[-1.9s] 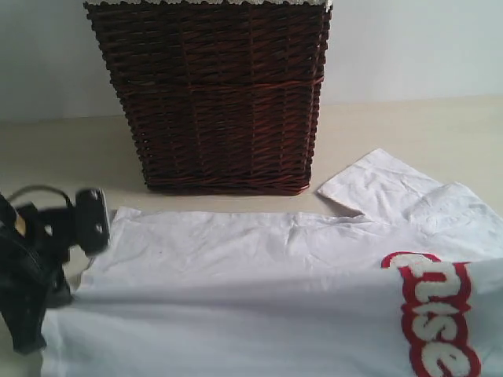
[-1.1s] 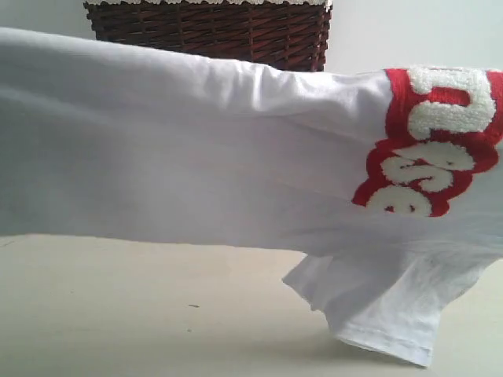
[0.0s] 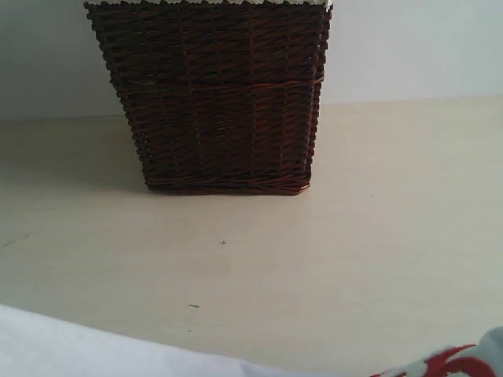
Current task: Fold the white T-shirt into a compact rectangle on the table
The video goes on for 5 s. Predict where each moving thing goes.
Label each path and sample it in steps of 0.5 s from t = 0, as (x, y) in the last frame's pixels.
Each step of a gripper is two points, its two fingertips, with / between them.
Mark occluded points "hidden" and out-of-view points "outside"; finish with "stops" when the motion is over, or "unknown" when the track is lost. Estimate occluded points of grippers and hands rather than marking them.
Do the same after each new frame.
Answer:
white T-shirt with red lettering: (149, 357) (255, 320) (244, 341) (232, 361) (240, 356) (259, 335) (279, 312) (310, 271) stops
robot's left gripper: outside outside outside outside outside (39, 229)/(43, 233) (64, 224)/(68, 227) (47, 145)/(106, 188) outside outside outside

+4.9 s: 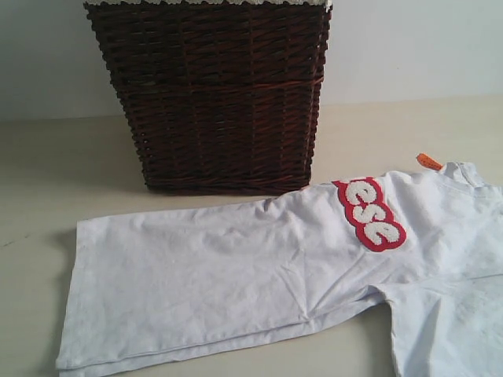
white T-shirt with red lettering: (309, 271) (309, 271) (309, 271) (309, 271) (309, 271) (310, 276) (312, 281) (313, 283) (313, 283) (314, 284) (311, 290)
robot's right gripper: outside outside outside outside (479, 236)/(479, 236) (460, 304)/(460, 303) (501, 312)/outside outside/(491, 353) outside outside outside

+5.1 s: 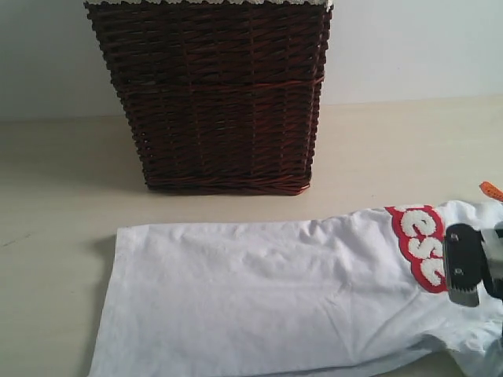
white T-shirt with red lettering: (310, 292) (295, 288) (294, 286) stops
robot's right gripper: outside (450, 247)/(451, 244) (418, 231)/(431, 200) (439, 228)/(447, 218) (453, 258)/(453, 258) (425, 219)/(426, 219) (428, 206)/(428, 206) (410, 193)/(410, 193) (398, 214)/(398, 214) (426, 221)/(427, 221) (450, 199)/(464, 192)

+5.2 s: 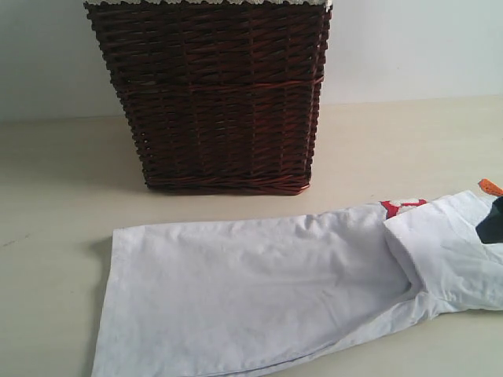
white T-shirt with red lettering: (292, 284) (292, 284) (292, 283) (293, 284) (314, 285) (348, 285) (351, 283) (377, 282) (407, 281) (410, 279) (400, 272)
robot's right gripper: (479, 234)/outside outside (483, 244)/outside outside outside outside outside outside outside outside (465, 143)/(472, 144)

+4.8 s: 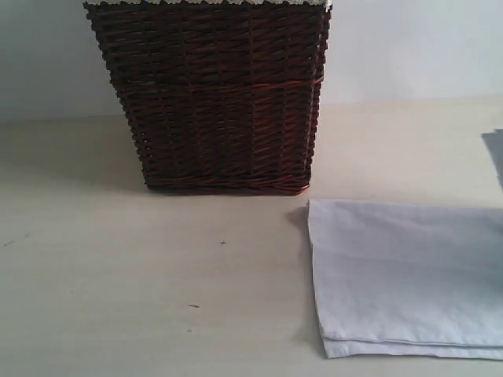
white T-shirt with red lettering: (411, 277) (384, 264) (371, 276) (358, 279) (356, 284) (356, 286) (349, 286) (336, 287) stops
robot's right gripper: outside (370, 181)/(377, 179) (289, 233)/(309, 224) (313, 248)/(323, 241) (337, 311)/(337, 311) (398, 241)/(399, 241) (400, 288)/(400, 288) outside outside outside outside

